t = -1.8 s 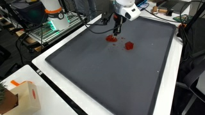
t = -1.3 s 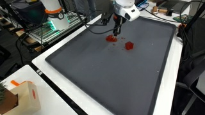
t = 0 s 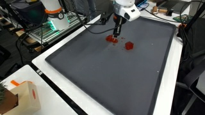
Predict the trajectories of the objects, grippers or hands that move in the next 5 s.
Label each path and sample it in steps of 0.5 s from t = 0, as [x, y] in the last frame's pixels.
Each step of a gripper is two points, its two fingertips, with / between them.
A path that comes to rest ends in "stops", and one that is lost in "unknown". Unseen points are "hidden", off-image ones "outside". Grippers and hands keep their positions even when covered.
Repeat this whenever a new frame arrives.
wooden stick: [115, 39] [115, 38] [117, 33] [118, 28] [118, 25] [120, 23] hidden hidden hidden hidden hidden
gripper: [115, 37]/[115, 36] [115, 36]/[115, 35] [117, 31]/[117, 30] [118, 25]/[118, 24] [118, 23]/[118, 21] [121, 21]/[121, 19] [120, 24]/[120, 22] [119, 28]/[119, 26] [119, 30]/[119, 28] [119, 31]/[119, 29] [120, 32]/[119, 30]

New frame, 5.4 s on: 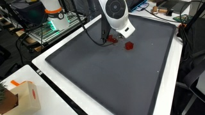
wooden stick: hidden hidden hidden [117, 30] [117, 31] [116, 34] [112, 38] [108, 42] [106, 45] [107, 45] [108, 45]
gripper: [120, 32]/[120, 31] [120, 33]/[120, 31] [119, 31]/[119, 29] [119, 29]/[119, 28] [117, 29]/[118, 28] [116, 30]/[117, 29] [113, 36]/[114, 35] [109, 40]/[110, 40] [108, 42]/[109, 43] [109, 43]/[110, 43] [110, 42]/[111, 43]

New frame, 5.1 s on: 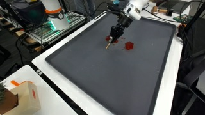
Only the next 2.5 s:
wooden stick: [108, 45] [110, 44] [111, 44] [113, 42] [116, 36] [119, 30]
gripper: [110, 42]/[111, 43] [110, 43]/[111, 43] [112, 43]/[112, 43] [114, 39]/[115, 39] [120, 33]/[120, 33] [120, 27]/[121, 26]

